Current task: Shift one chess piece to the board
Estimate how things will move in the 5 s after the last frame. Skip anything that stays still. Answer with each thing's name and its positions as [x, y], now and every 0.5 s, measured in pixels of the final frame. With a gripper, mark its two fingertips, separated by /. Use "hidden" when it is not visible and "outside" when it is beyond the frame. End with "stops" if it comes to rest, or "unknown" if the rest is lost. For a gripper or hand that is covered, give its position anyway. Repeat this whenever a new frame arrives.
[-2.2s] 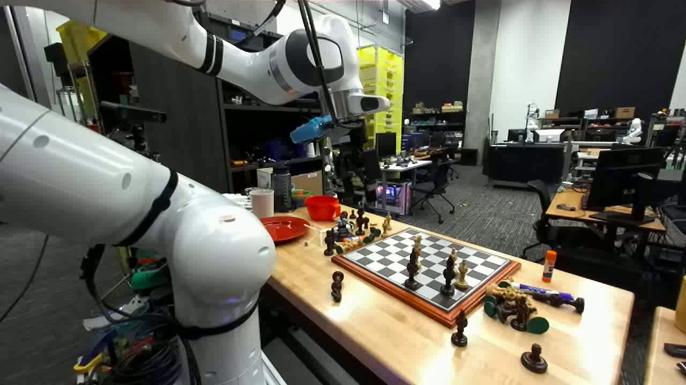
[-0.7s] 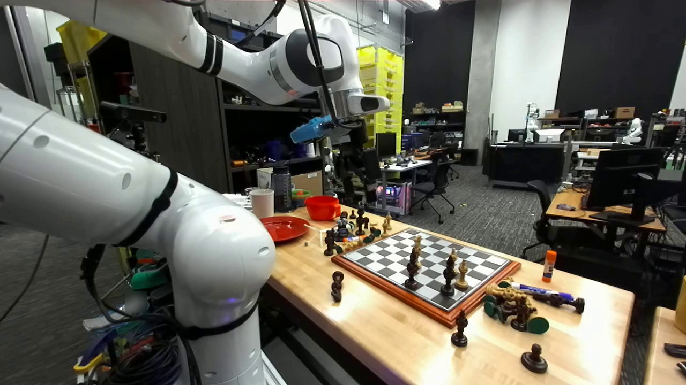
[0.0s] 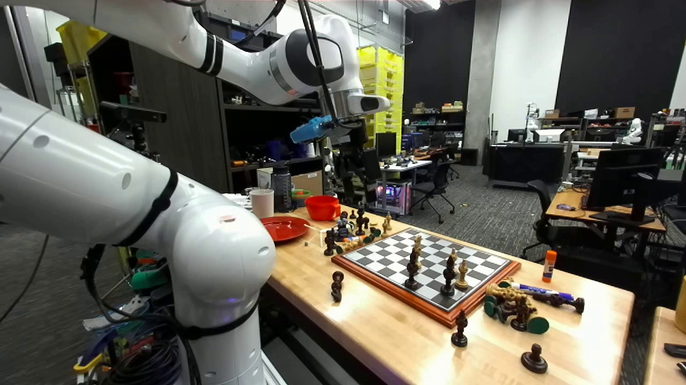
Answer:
gripper: [372, 204]/[352, 199] [372, 204]/[352, 199] [391, 196]/[369, 190] [436, 190]/[410, 186] [468, 193]/[440, 187] [477, 192]/[449, 187] [533, 203]/[500, 195] [565, 239]/[527, 227] [568, 248]/[529, 235] [562, 270]/[524, 254] [559, 291]/[520, 273]

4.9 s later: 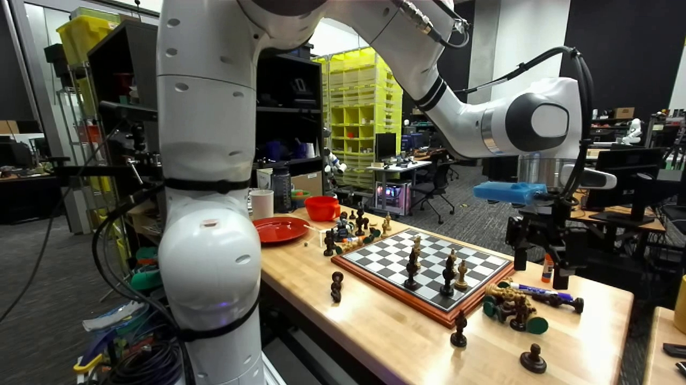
dark brown chess piece: [520, 314] [520, 314] [520, 314] [520, 314] [520, 314] [522, 316] [518, 302] [510, 281] [502, 260] [500, 259] [478, 240]
gripper: [559, 289]/[521, 272] [559, 304]/[520, 284] [558, 316]/[518, 295] [552, 313]/[513, 293] [553, 311]/[515, 292] [542, 318]/[521, 307] [535, 318]/[525, 313] [535, 299]/[524, 294] [509, 254]/[499, 250] [509, 261]/[500, 257] [484, 240]/[476, 237]

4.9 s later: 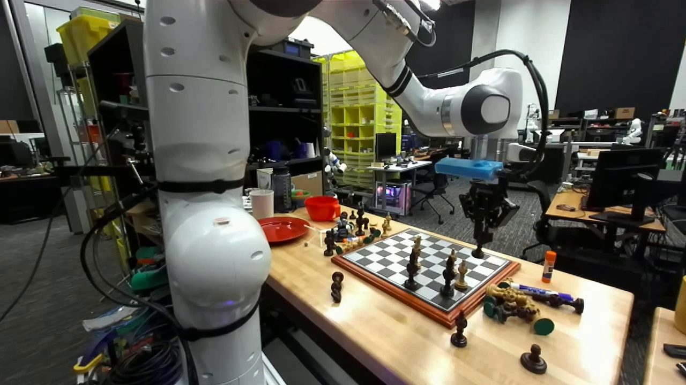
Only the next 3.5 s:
dark brown chess piece: [479, 242] [474, 232] [483, 241] [482, 253] [481, 264] stops
gripper: [487, 243]/[479, 240] [479, 230]/[471, 227] [488, 239]/[481, 237] [488, 251]/[482, 249] [492, 256]/[478, 251] [498, 248]/[470, 239] [508, 217]/[469, 210] unknown

